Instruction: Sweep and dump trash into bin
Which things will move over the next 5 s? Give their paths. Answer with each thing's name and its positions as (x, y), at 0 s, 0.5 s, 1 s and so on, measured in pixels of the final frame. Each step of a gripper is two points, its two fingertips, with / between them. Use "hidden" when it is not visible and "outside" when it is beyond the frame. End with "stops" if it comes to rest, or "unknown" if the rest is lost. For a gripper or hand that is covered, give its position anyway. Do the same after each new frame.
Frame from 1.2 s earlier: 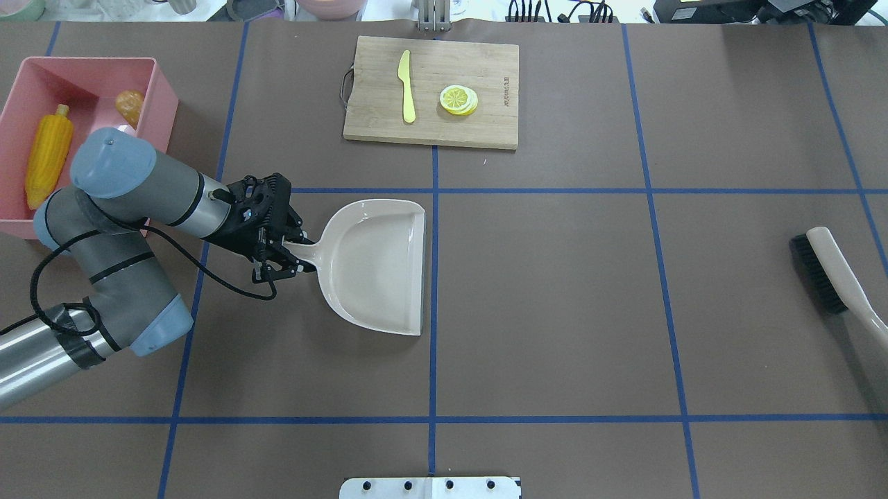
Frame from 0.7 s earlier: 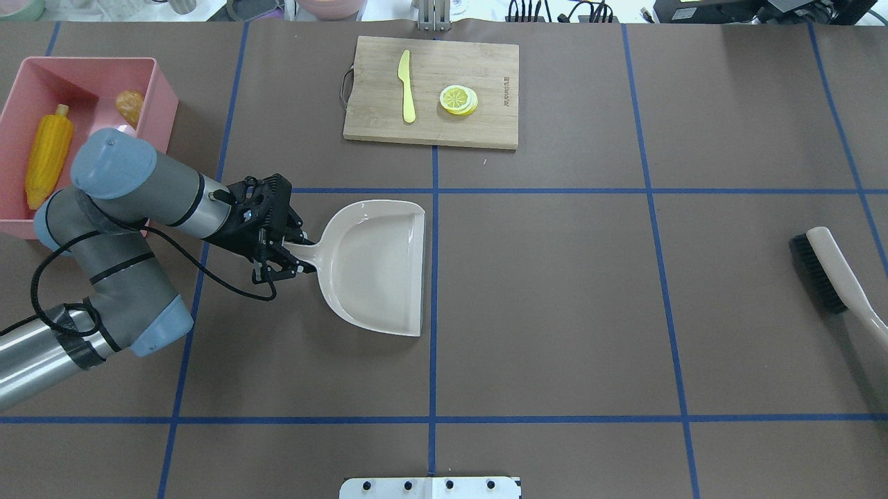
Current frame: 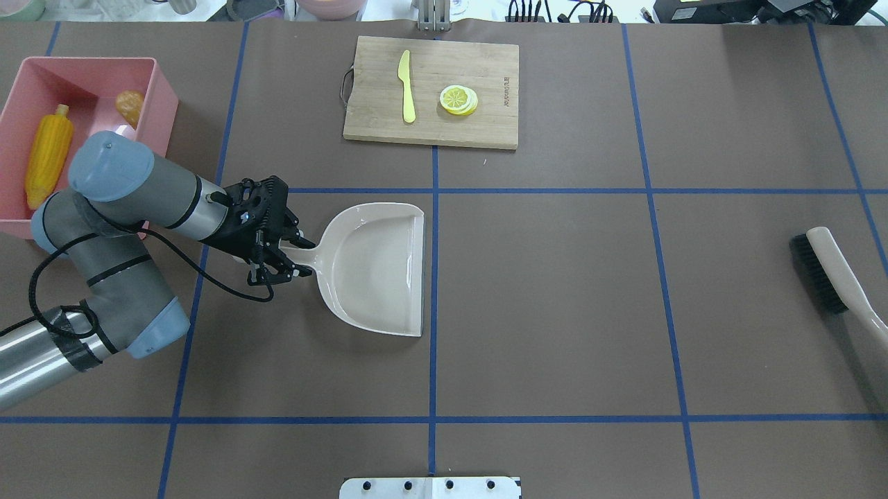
robot's left gripper: (310, 249)/(307, 272) (302, 235)/(294, 286) (263, 201)/(262, 253) (164, 130)/(186, 177) outside/(40, 155) outside outside outside outside outside outside

